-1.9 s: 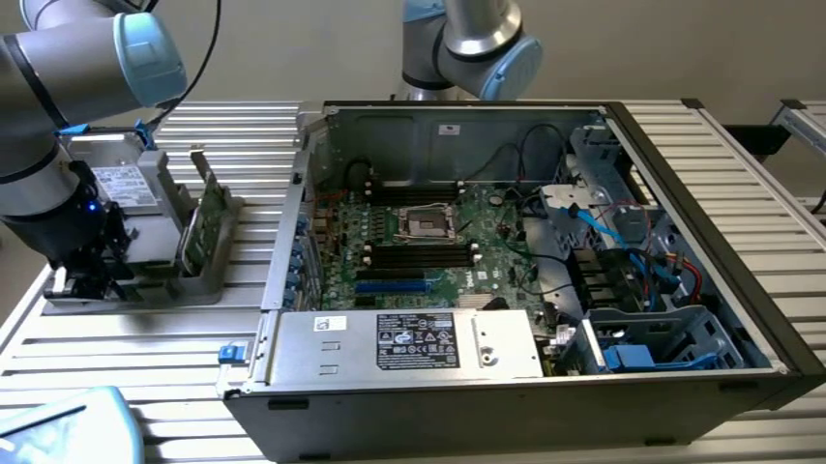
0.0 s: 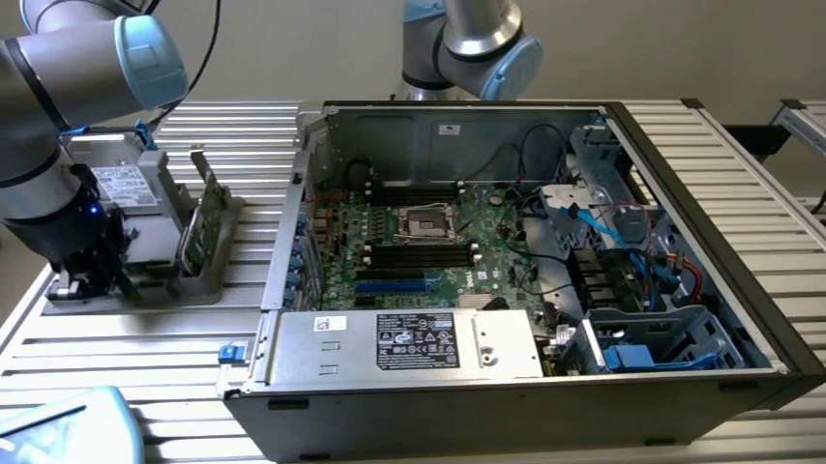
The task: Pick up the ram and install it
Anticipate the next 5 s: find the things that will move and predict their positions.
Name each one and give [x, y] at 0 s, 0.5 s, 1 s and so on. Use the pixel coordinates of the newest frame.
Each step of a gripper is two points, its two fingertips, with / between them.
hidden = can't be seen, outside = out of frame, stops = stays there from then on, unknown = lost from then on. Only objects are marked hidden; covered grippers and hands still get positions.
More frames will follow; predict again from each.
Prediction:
green RAM stick: [112, 289] [112, 289] [112, 289] [112, 289] [112, 288] [110, 286] [107, 282] [102, 278] [91, 271] [80, 262] [71, 252]
gripper: [121, 284]/[116, 296] [119, 289]/[118, 292] [119, 289]/[118, 292] [120, 289]/[118, 293] [120, 290]/[119, 293] [118, 288]/[117, 291] [115, 284]/[114, 287] [111, 280]/[110, 283] [104, 272]/[103, 275] [94, 261]/[93, 264] [86, 250]/[84, 253]

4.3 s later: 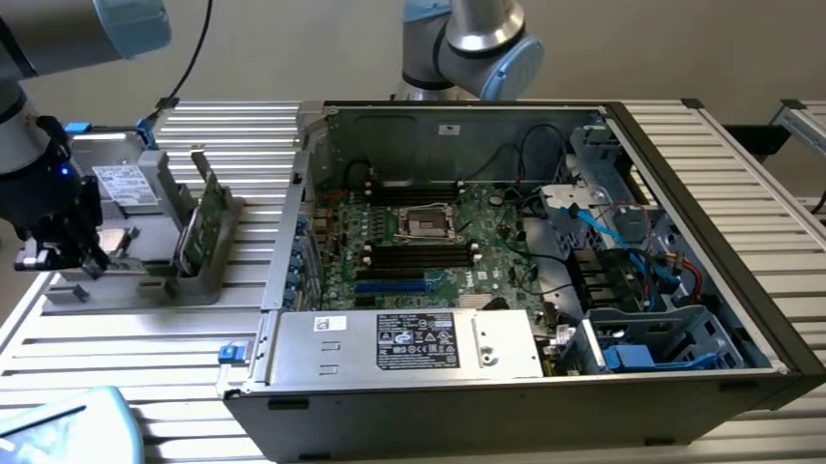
green RAM stick: [84, 267] [74, 256] [65, 245] [55, 234] [47, 224] [48, 214] [59, 202] [72, 191] [83, 182] [93, 175] [107, 171]
gripper: [98, 266]/[97, 269] [89, 254]/[88, 257] [82, 243]/[80, 246] [84, 231]/[82, 234] [82, 222]/[81, 225] [80, 212]/[79, 215] [86, 202]/[85, 205] [94, 192]/[93, 196] [103, 183]/[102, 186] [113, 175]/[112, 178] [127, 171]/[126, 174]

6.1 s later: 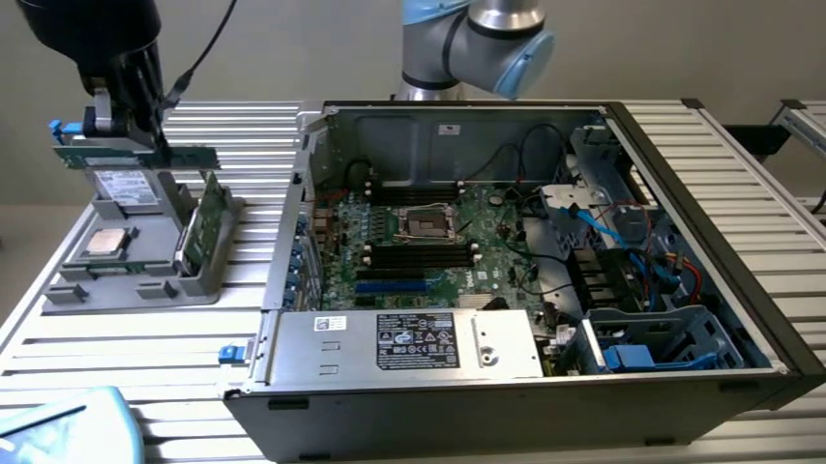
green RAM stick: [137, 159] [153, 153] [173, 151] [191, 151] [208, 151] [222, 152] [233, 155] [247, 158] [264, 160] [288, 160] [312, 160]
gripper: [158, 159]/[157, 162] [171, 151]/[171, 155] [191, 149]/[191, 153] [213, 149]/[212, 152] [227, 149]/[227, 152] [241, 149]/[241, 152] [254, 152]/[254, 155] [265, 158]/[265, 161] [281, 159]/[281, 162] [303, 159]/[304, 162] [327, 159]/[328, 162]

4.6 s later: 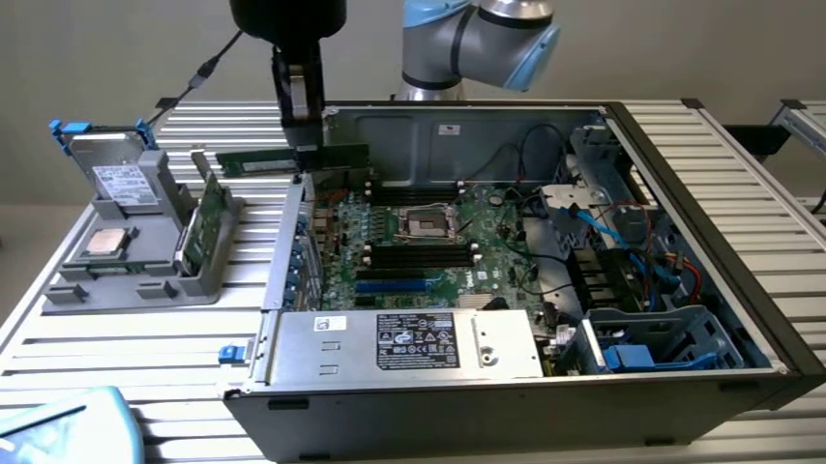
green RAM stick: [293, 160] [317, 160] [335, 159] [348, 159] [354, 157] [364, 155] [378, 155] [395, 155] [412, 156] [429, 157] [440, 158]
gripper: [308, 159]/[309, 162] [332, 158]/[332, 162] [353, 158]/[354, 161] [365, 158]/[366, 161] [369, 156]/[370, 159] [377, 155]/[377, 158] [392, 154]/[392, 157] [408, 152]/[409, 156] [424, 150]/[425, 154] [442, 152]/[443, 155] [454, 156]/[455, 159]

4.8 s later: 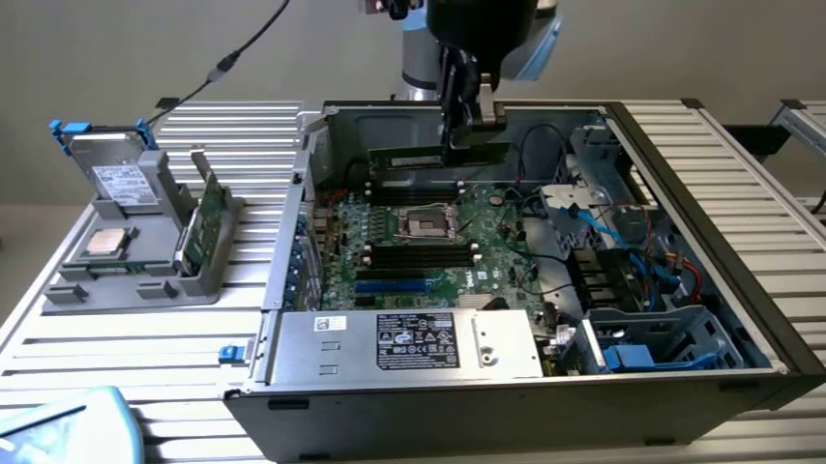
gripper: [450, 154]/[451, 157] [457, 159]/[458, 162] [455, 159]/[456, 162] [448, 158]/[449, 162] [446, 161]/[447, 164] [447, 165]/[448, 168] stops

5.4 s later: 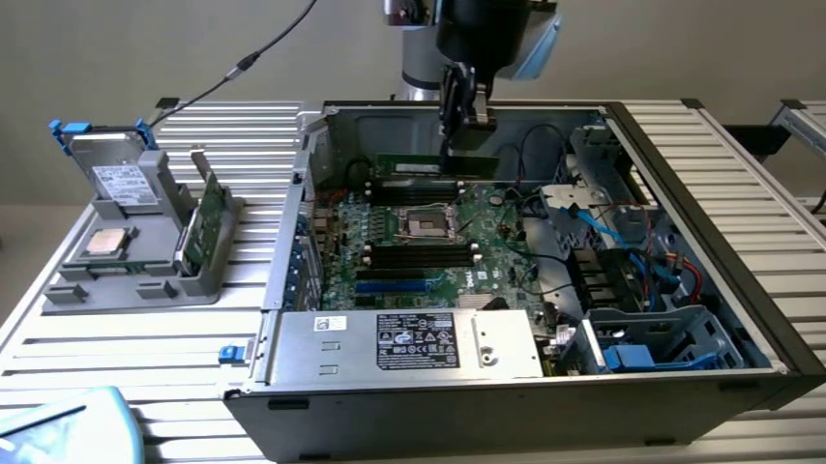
green RAM stick: [438, 166] [439, 166] [439, 166] [439, 167] [439, 168] [436, 173] [433, 178] [430, 183] [427, 188] [427, 196] [427, 204]
gripper: [448, 166]/[449, 169] [449, 166]/[450, 169] [449, 166]/[450, 169] [449, 166]/[450, 169] [449, 167]/[450, 169] [444, 168]/[445, 170] [442, 174]/[443, 176] [439, 180]/[439, 182] [438, 187]/[438, 189] [437, 195]/[438, 198] [437, 203]/[438, 206]

